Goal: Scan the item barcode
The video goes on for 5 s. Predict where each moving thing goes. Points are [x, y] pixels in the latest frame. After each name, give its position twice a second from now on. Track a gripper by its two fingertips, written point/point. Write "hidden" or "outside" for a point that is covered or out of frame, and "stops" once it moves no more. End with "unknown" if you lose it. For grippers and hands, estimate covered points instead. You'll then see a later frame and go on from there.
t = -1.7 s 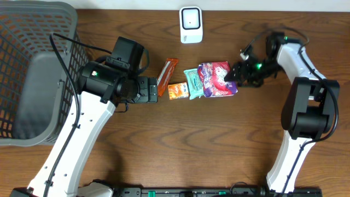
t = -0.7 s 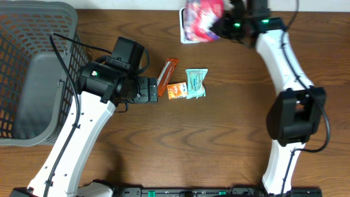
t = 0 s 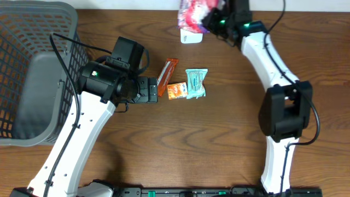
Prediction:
pink and purple pack: [196, 13] [250, 35] [304, 58] [336, 71] stops
teal packet: [196, 83] [196, 83] [196, 83] [196, 83] [196, 83] [196, 83] [198, 83] [200, 83] [200, 83] [199, 77] [196, 49]
robot's right gripper: [208, 22]/[208, 22] [310, 55]/[310, 55] [328, 58]/[338, 76] [259, 43]/[271, 57] [216, 59]/[238, 66] [196, 70]/[218, 72] [194, 85]/[201, 87] [192, 82]/[206, 85] [198, 80]/[209, 83] [200, 86]/[200, 86] [196, 53]/[197, 53]

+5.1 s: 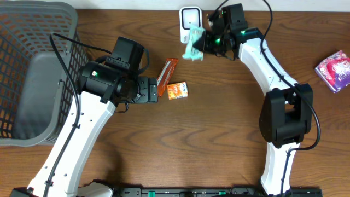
teal packet: [195, 43] [192, 15] [206, 16] [291, 43] [308, 57] [307, 60] [309, 58] stops
robot's right gripper: [195, 45]/[195, 45] [191, 15]/[191, 15] [200, 19]/[200, 20] [300, 41]/[300, 41] [323, 54]/[323, 54] [306, 47]/[319, 60] [252, 40]/[262, 51] [184, 61]/[205, 56] [170, 69]/[191, 62] [175, 75]/[182, 73] [181, 96]/[190, 92]

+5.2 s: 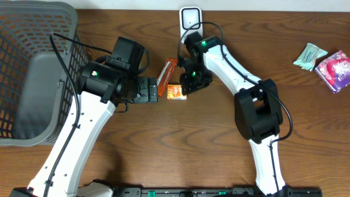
small orange pack: [177, 92] [177, 92] [176, 94] [176, 95] [177, 94] [182, 93] hidden hidden hidden hidden [322, 63]
robot's right gripper: [183, 95]/[192, 92] [176, 79]/[183, 76] [182, 96]/[187, 94] [176, 86]/[188, 82] [173, 95]/[181, 92] [185, 84]/[185, 84] [203, 30]/[204, 30] [196, 4]/[196, 4] [230, 9]/[230, 9] [317, 42]/[317, 42] [314, 48]/[339, 56]

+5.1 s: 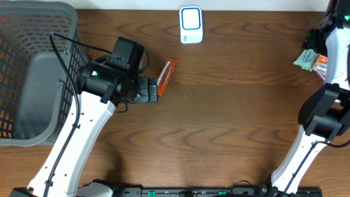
red-orange candy bar: [166, 77] [166, 77] [166, 77] [167, 77] [167, 78] [200, 72] [231, 77] [235, 79] [232, 77] [228, 75] [226, 76]
robot's right gripper: [311, 48]/[336, 57] [255, 39]/[273, 48] [181, 56]/[202, 62] [152, 83]/[170, 89] [164, 87]/[164, 87] [203, 81]/[203, 81] [231, 66]/[231, 66] [224, 75]/[229, 74] [234, 75]/[249, 82] [228, 81]/[228, 81] [227, 85]/[227, 85]

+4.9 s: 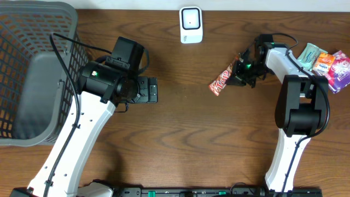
red-orange candy bar: [226, 75] [228, 83] [225, 82] [219, 79] [212, 78] [206, 71] [201, 59] [194, 47] [192, 25] [189, 11] [223, 24]
robot's right gripper: [226, 83]/[226, 83] [230, 86]/[240, 90] [223, 74]/[233, 80] [220, 79]/[220, 79] [214, 75]/[214, 75] [206, 67]/[206, 67] [199, 59]/[199, 59] [195, 43]/[195, 43] [193, 21]/[193, 21] [194, 5]/[194, 5] [217, 17]/[217, 17]

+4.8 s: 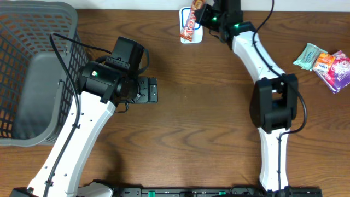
red-orange candy bar: [193, 18] [269, 33] [300, 54] [296, 72] [290, 77] stops
robot's right gripper: [196, 13]/[196, 13] [274, 26]/[274, 26] [308, 51]/[308, 51] [307, 51]/[320, 58] [301, 45]/[327, 58] [287, 41]/[315, 55] [270, 71]/[299, 81] [252, 90]/[278, 98] [248, 105]/[273, 113] [248, 107]/[274, 113] [249, 102]/[275, 106]

